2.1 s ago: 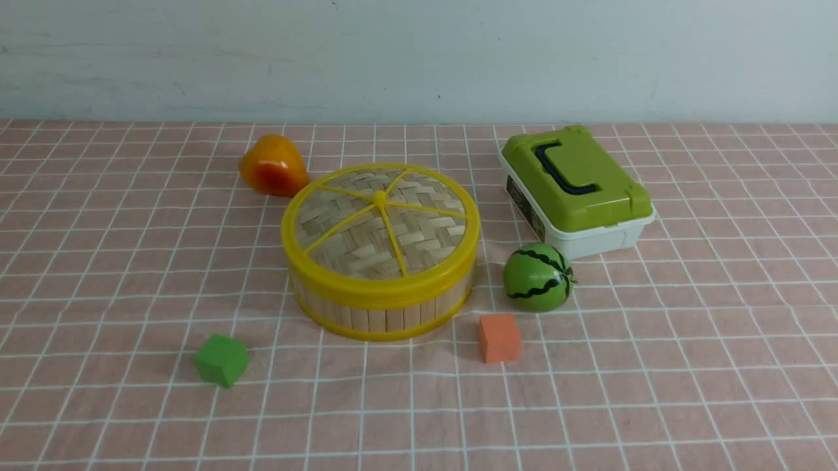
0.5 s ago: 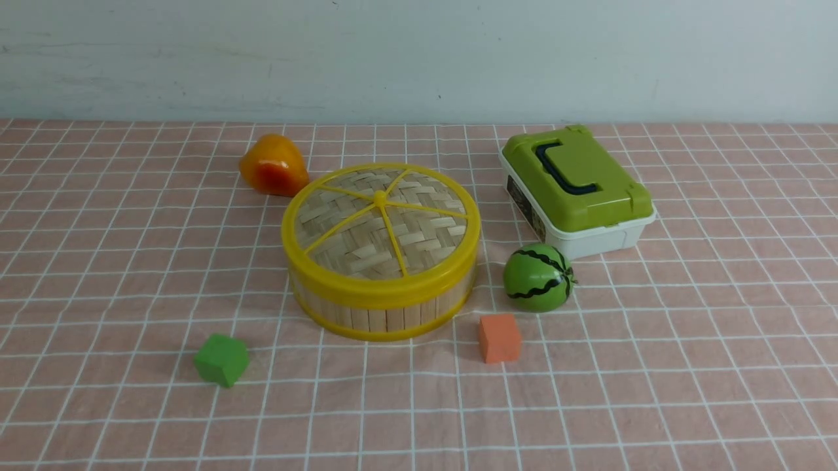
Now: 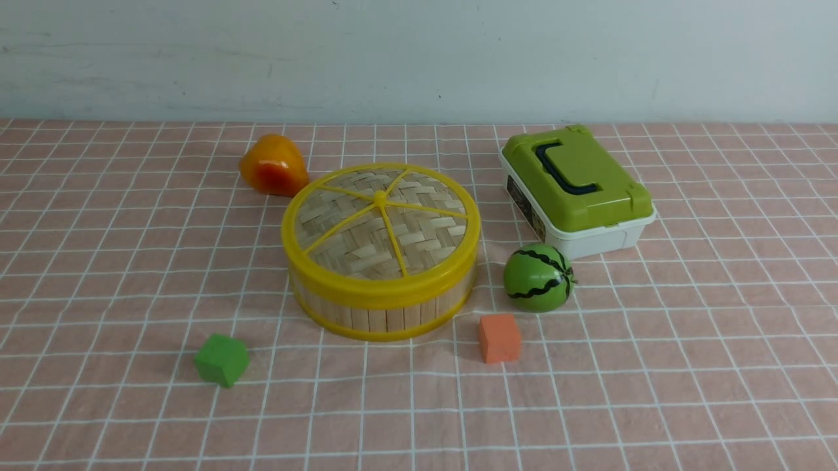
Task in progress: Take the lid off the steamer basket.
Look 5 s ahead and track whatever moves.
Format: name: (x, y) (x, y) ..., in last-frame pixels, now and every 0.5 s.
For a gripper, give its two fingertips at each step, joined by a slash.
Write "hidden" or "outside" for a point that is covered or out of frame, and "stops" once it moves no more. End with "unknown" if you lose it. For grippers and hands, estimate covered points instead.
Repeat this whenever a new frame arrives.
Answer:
woven bamboo steamer lid with yellow rim: (381, 228) (381, 228) (381, 228) (381, 228) (381, 228) (381, 228) (381, 228) (381, 228) (381, 228) (303, 117) (232, 190)
robot's left gripper: outside outside outside outside (118, 237)/(118, 237) (319, 168)/(319, 168) (385, 170)/(424, 177) (380, 192)/(415, 197) (391, 192)/(402, 193) (338, 64)/(351, 65) (160, 168)/(173, 169)

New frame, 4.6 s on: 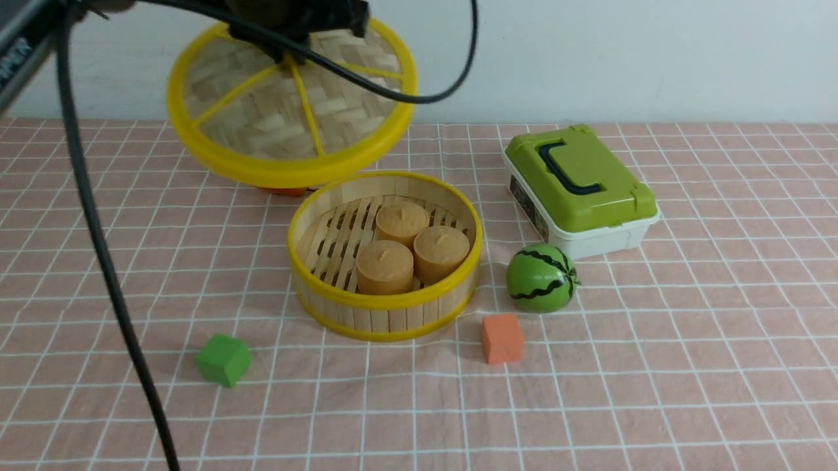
woven bamboo steamer lid with yellow rim: (291, 99) (222, 203) (188, 264) stops
robot's left gripper: (297, 46)/(311, 48) (168, 178)/(180, 178) (189, 222)/(210, 221) outside (7, 87)/(7, 87) outside (10, 407)/(10, 407) outside stops

